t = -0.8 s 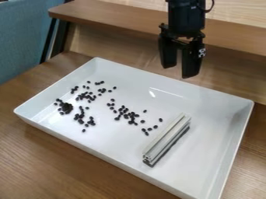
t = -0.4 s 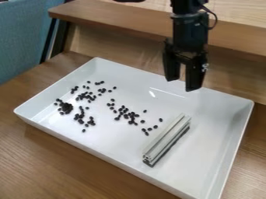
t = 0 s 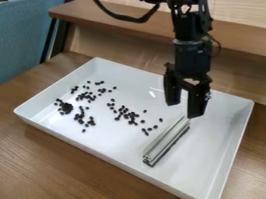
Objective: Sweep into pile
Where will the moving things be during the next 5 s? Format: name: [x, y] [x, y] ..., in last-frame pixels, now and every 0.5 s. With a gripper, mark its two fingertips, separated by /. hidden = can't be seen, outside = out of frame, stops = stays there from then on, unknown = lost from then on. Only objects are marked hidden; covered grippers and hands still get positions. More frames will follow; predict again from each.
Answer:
silver aluminum sweeper bar: [167, 140] [167, 140] [167, 140] [167, 140] [168, 140] [158, 132] [145, 125] [130, 120] [115, 115] [100, 110] [97, 101]
dark coffee beans: [101, 108] [101, 108] [101, 108] [101, 108] [101, 108] [100, 107] [98, 106] [93, 105] [89, 104] [85, 101] [83, 96]
black robot gripper: [174, 104]/[195, 117] [163, 117]/[186, 130] [152, 129]/[177, 143] [156, 134]/[182, 148] [164, 140]/[177, 150] [154, 132]/[166, 141] [141, 125]/[153, 134] [126, 120]/[138, 128] [111, 115]/[122, 123] [100, 109]/[107, 118] [97, 100]/[102, 109]

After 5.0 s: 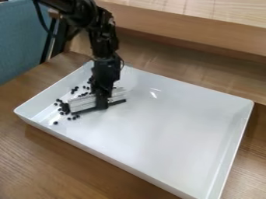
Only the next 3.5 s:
silver aluminum sweeper bar: [97, 101] [94, 93] [94, 91] [93, 92] [94, 98] [96, 102] [96, 107] [96, 109]
black robot gripper: [97, 100]/[102, 109] [94, 93]/[99, 102] [94, 91]/[99, 99] [94, 91]/[98, 100] [93, 95]/[102, 106] [92, 96]/[110, 112] [90, 95]/[109, 108] [88, 85]/[107, 95]

